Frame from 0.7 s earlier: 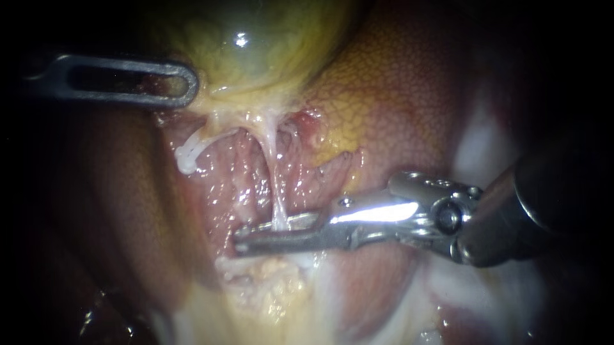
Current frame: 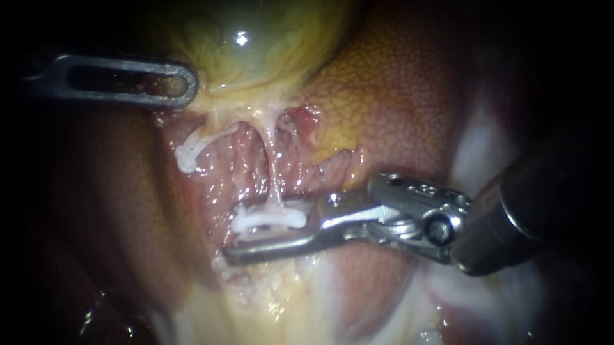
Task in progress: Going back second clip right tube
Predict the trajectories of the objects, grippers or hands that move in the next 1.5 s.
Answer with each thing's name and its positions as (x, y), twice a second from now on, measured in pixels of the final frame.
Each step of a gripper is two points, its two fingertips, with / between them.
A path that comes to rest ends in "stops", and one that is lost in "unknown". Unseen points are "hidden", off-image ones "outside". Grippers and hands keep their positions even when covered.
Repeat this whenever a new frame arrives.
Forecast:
white surgical clip: (269, 220) (273, 218) (279, 220) (284, 222)
left gripper: (198, 84)/(194, 88) (198, 84)/(194, 88) (207, 90)/(202, 94) (219, 98)/(214, 101)
right gripper: (236, 207)/(224, 255) (296, 176)/(293, 241) (347, 159)/(347, 232) (382, 152)/(382, 229)

